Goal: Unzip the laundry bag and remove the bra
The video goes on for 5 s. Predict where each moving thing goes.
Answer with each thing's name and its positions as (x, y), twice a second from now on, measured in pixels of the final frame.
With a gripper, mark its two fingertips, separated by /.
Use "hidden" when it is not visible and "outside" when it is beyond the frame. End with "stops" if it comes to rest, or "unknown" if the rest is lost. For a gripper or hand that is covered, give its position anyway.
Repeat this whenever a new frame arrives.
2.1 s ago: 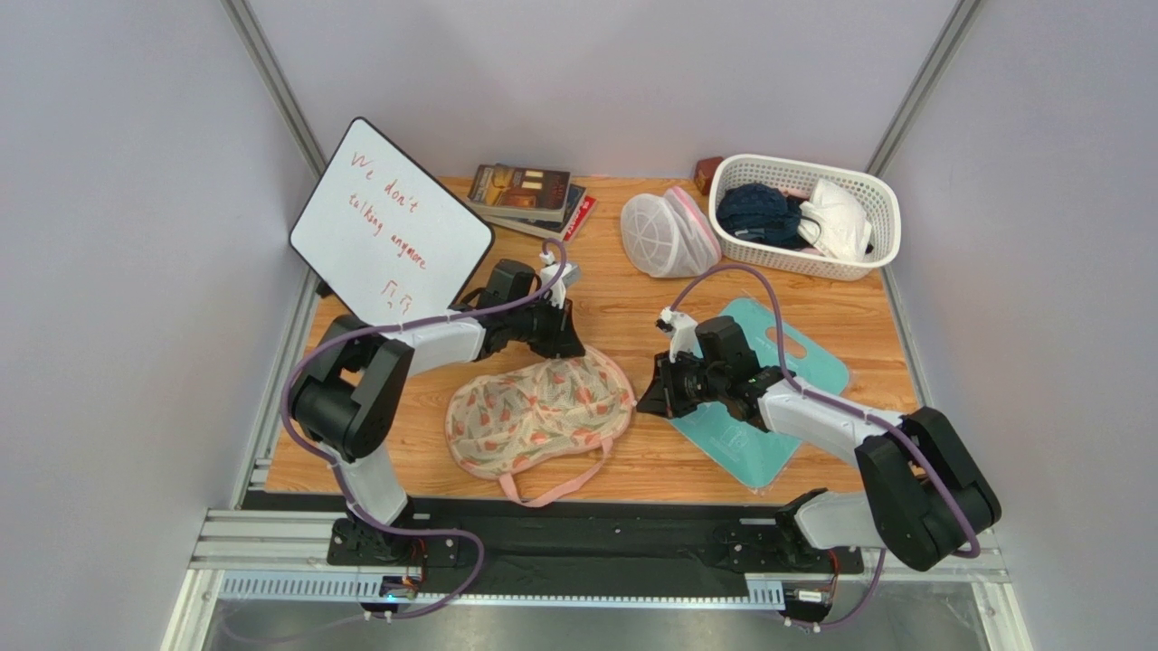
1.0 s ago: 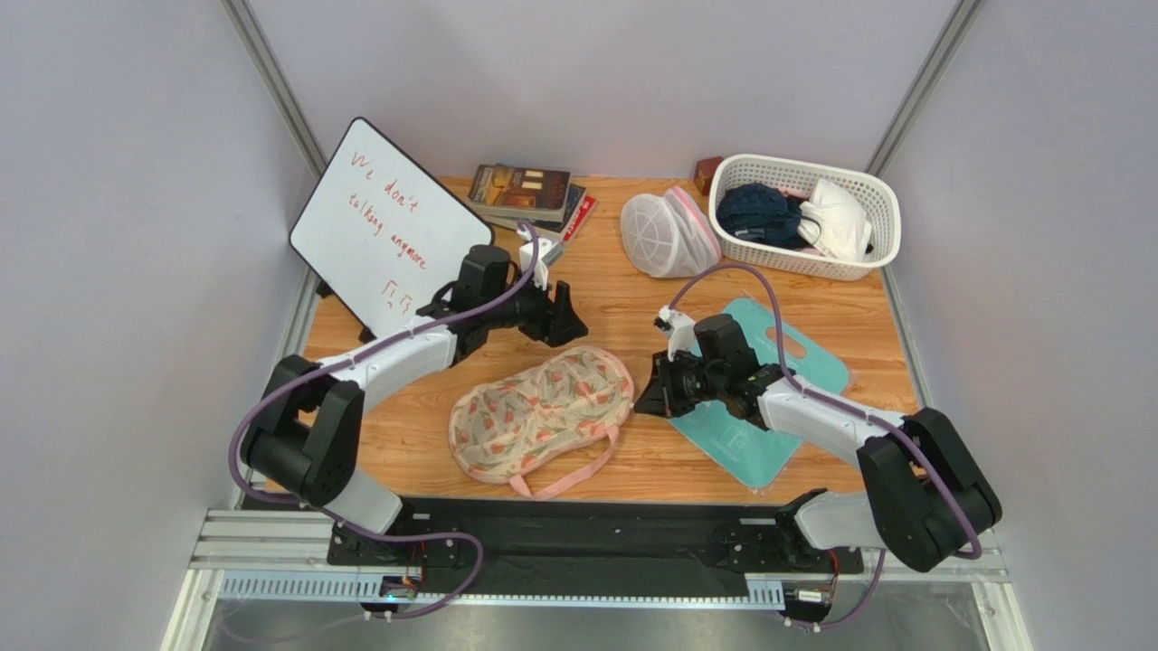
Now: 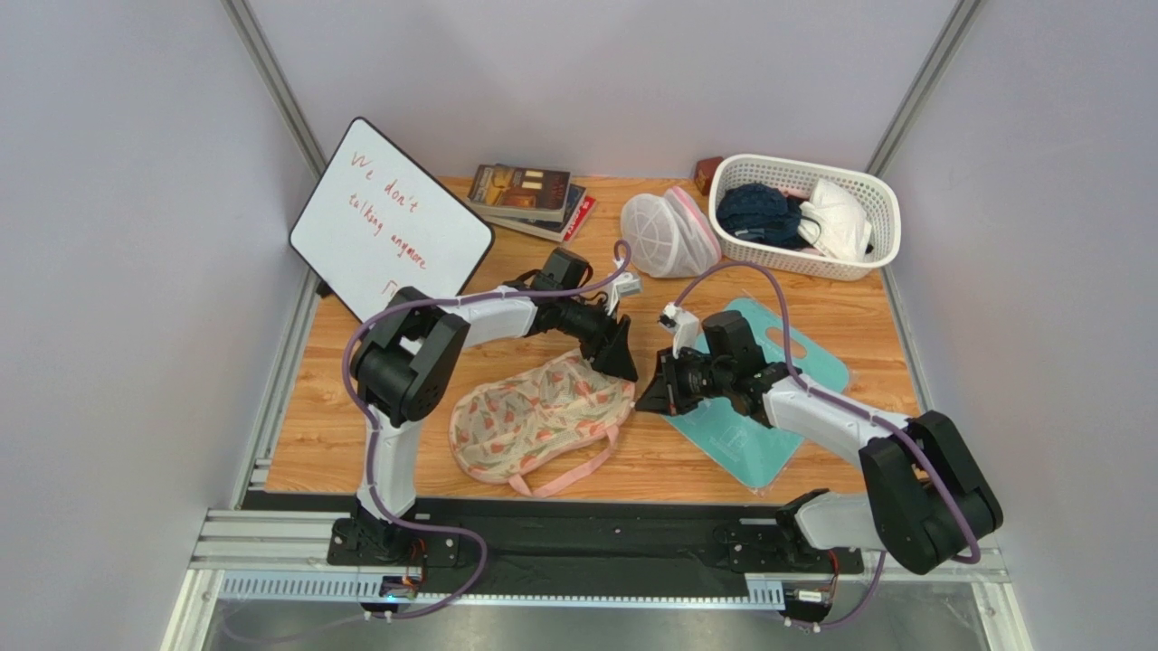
floral mesh laundry bag: (539, 418) (550, 440) (552, 450) (556, 445) (561, 443) (566, 440) (571, 436) (576, 428) (577, 420) (576, 407) (576, 403)
robot's left gripper: (629, 362)/(638, 378) (627, 378)/(628, 381) (620, 375)/(620, 375) (612, 358)/(612, 358) (604, 351)/(604, 351) (590, 341)/(590, 341) (578, 334)/(578, 334) (567, 326)/(567, 326) (558, 322)/(558, 322) (541, 312)/(541, 312) (522, 299)/(547, 302)

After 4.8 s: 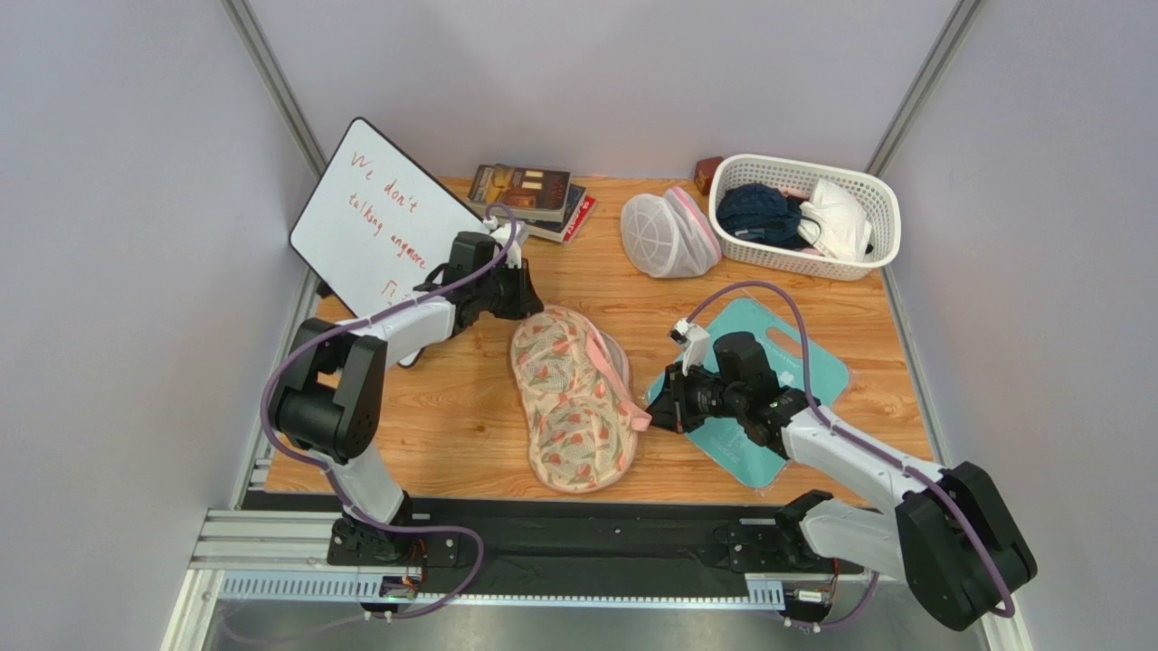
floral mesh laundry bag: (574, 400) (579, 408) (579, 410) (579, 411) (580, 408) (573, 399) (564, 389) stops
robot's left gripper: (539, 305)/(540, 305) (530, 292)/(561, 298) (588, 350)/(618, 360) (612, 364)/(626, 369) (617, 365)/(617, 365) (601, 345)/(601, 345) (579, 325)/(579, 325) (557, 316)/(557, 316) (552, 311)/(552, 311) (541, 303)/(561, 304) (533, 343)/(566, 347)
robot's right gripper: (642, 419)/(642, 419) (642, 426)/(642, 426) (639, 427)/(639, 427) (639, 428)/(639, 428) (639, 428)/(639, 428) (641, 430)/(642, 430) (637, 435)/(637, 435) (632, 433)/(632, 433) (629, 434)/(629, 433) (627, 442)/(627, 442) (627, 447)/(628, 447)

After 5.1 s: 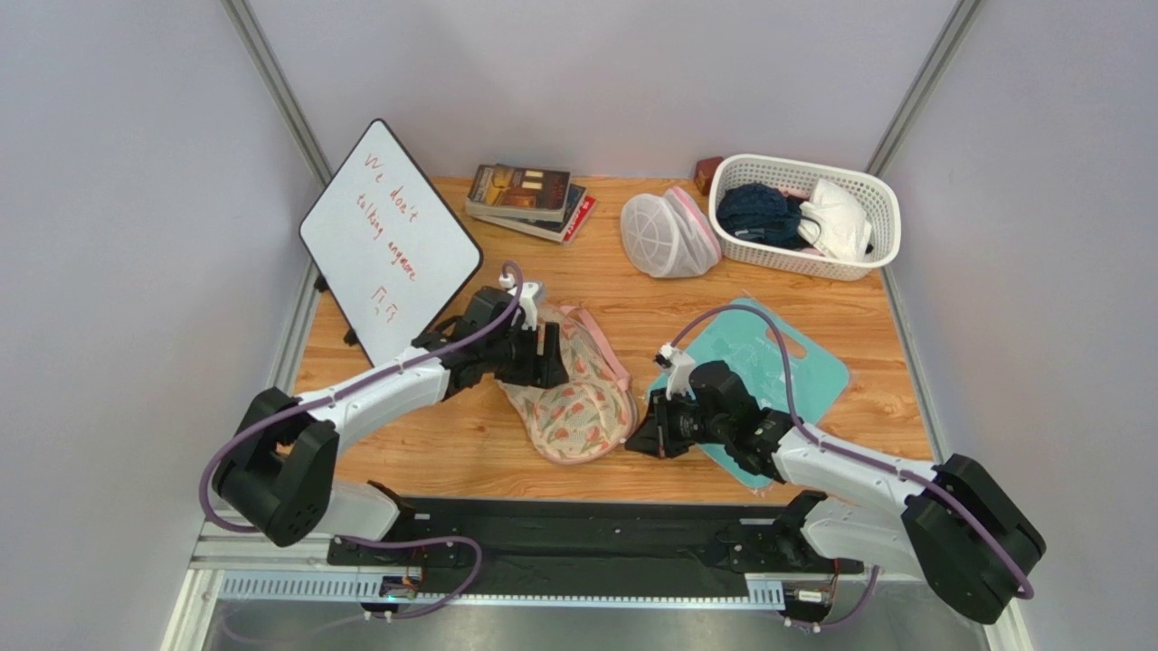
floral mesh laundry bag: (561, 383) (563, 371) (550, 386) (549, 386) (554, 377) (565, 359) (568, 357) (545, 371) stops
robot's left gripper: (535, 372)/(567, 377) (540, 374)/(572, 379) (543, 397)/(575, 406) (579, 357)/(611, 369) (588, 370)/(614, 379) (596, 367)/(617, 373) (597, 366)/(626, 376) (571, 372)/(601, 390) (590, 385)/(591, 385) stops
robot's right gripper: (628, 445)/(628, 445) (624, 427)/(624, 427) (641, 388)/(641, 388) (643, 383)/(643, 383) (644, 387)/(644, 387) (645, 409)/(645, 409) (644, 413)/(645, 413) (637, 398)/(637, 398) (638, 395)/(638, 395) (643, 409)/(643, 409) (634, 425)/(634, 425)

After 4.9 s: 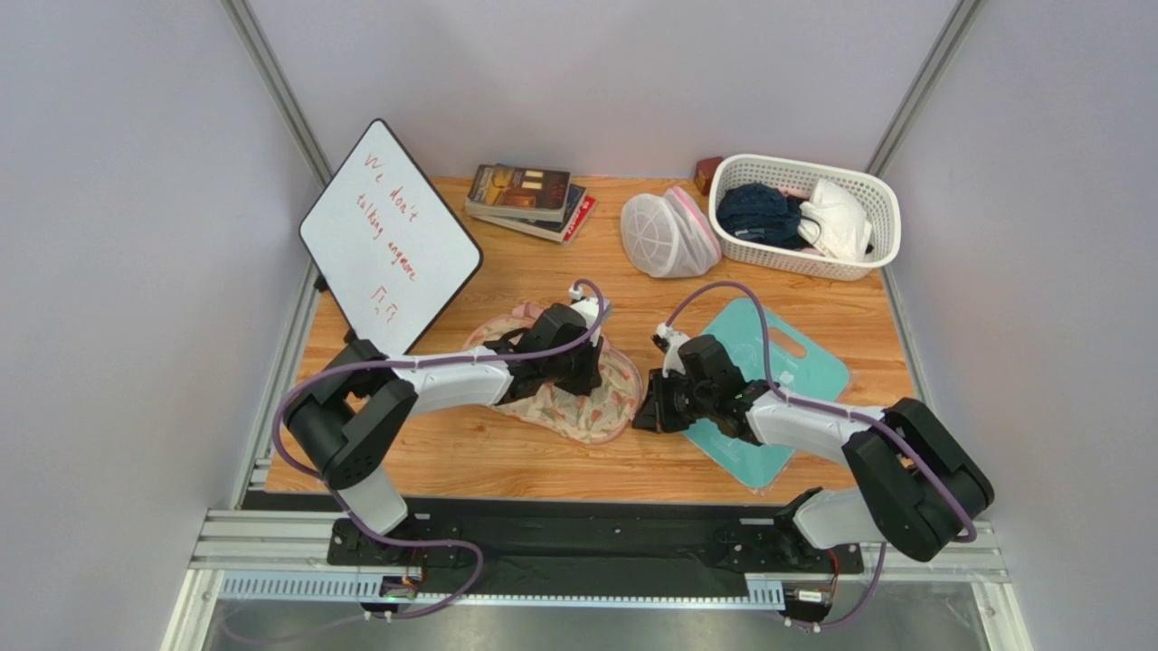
robot's left gripper: (598, 380)/(598, 380) (599, 378)/(599, 378) (599, 373)/(599, 373) (598, 370)/(598, 370) (597, 364)/(597, 364) (595, 361)/(595, 361) (581, 359)/(602, 361) (574, 387)/(603, 396) (598, 388)/(598, 388) stops
robot's right gripper: (635, 424)/(635, 424) (623, 433)/(623, 433) (607, 444)/(608, 444) (607, 441)/(607, 441) (603, 439)/(603, 439) (603, 434)/(604, 434) (632, 412)/(633, 412) (632, 404)/(633, 404) (637, 401)/(637, 401) (644, 416)/(644, 416) (639, 424)/(640, 423)

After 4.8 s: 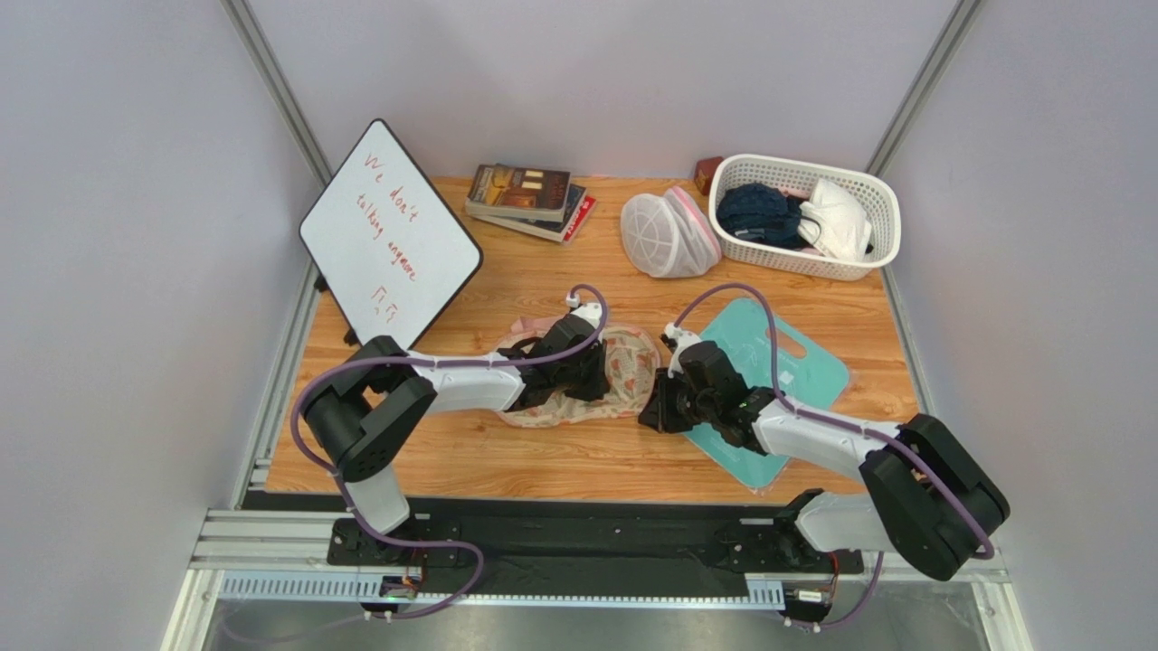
floral mesh laundry bag: (572, 373) (569, 366) (570, 361) (572, 359) (575, 356) (584, 346) (587, 341) (578, 351) (568, 366) (559, 377) (544, 386)
navy blue bra: hidden hidden hidden hidden hidden hidden hidden (601, 367) (591, 379) (581, 388) (569, 395)
robot's left gripper: (606, 386)/(606, 386) (580, 373)/(619, 386) (550, 336)/(595, 350) (507, 381)/(551, 388) (500, 388)/(544, 393) (519, 354)/(561, 360) (520, 340)/(563, 346) (529, 339)/(571, 341) (549, 338)/(588, 338) (550, 343)/(588, 346) (557, 359)/(574, 362)
robot's right gripper: (641, 420)/(641, 420) (619, 414)/(655, 407) (635, 367)/(668, 360) (635, 358)/(660, 355) (638, 360)/(644, 360) (649, 363)/(651, 363) (643, 358)/(644, 358) (616, 371)/(616, 371) (590, 384)/(590, 384) (570, 400)/(570, 399) (570, 406)/(570, 406)

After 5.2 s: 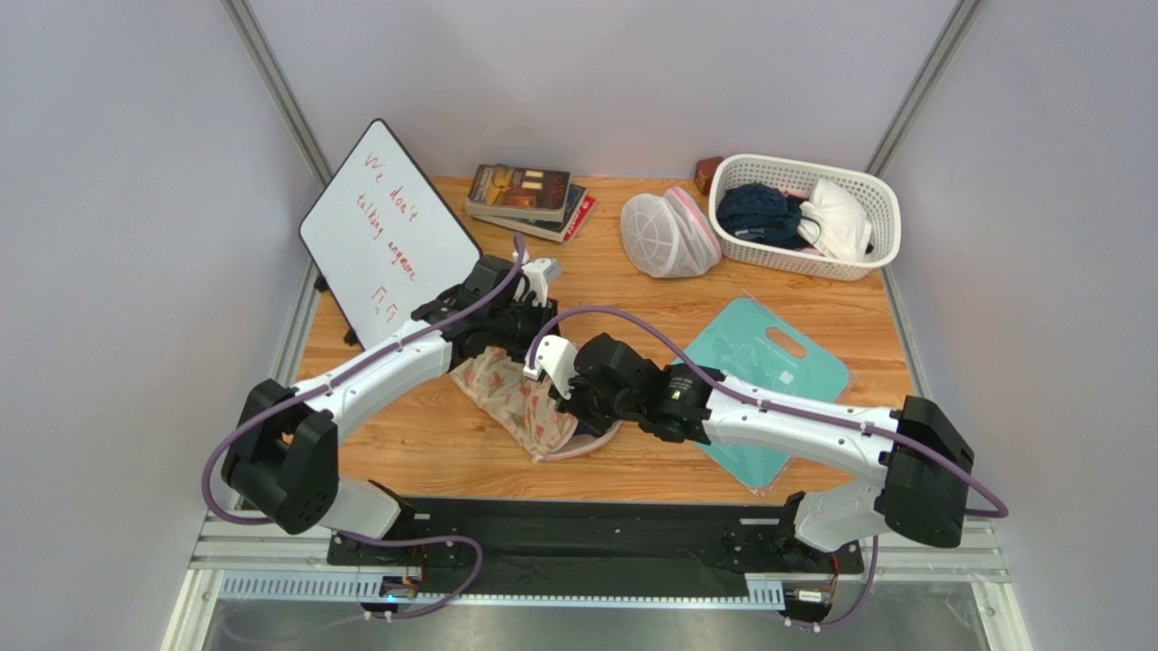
floral mesh laundry bag: (537, 389) (537, 391) (532, 398) (534, 394) (526, 395) (523, 396) (521, 398) (538, 389) (585, 374) (590, 376) (579, 378)
navy blue bra: (565, 398) (563, 400) (557, 403) (549, 399) (537, 405) (532, 407) (530, 409) (547, 398) (609, 379) (631, 378) (630, 378)
teal folding board: (751, 392) (751, 392) (751, 392) (751, 392) (751, 392) (751, 392) (751, 392) (751, 392) (771, 391) (791, 391) (791, 391)
robot's left gripper: (563, 360)/(569, 361) (563, 364)/(563, 364) (549, 379)/(549, 379) (521, 387)/(521, 387) (508, 394)/(508, 394) (505, 397)/(505, 397) (503, 397)/(503, 397) (511, 383)/(511, 383) (522, 368)/(522, 368) (497, 401)/(497, 401) (448, 409)/(496, 405)
robot's right gripper: (572, 405)/(572, 405) (571, 415)/(584, 391) (605, 412)/(635, 380) (594, 404)/(614, 392) (576, 392)/(590, 385) (567, 402)/(578, 395) (565, 401)/(568, 399) (594, 392)/(594, 392) (661, 391)/(661, 391) (682, 395)/(682, 395) (677, 393)/(685, 392)

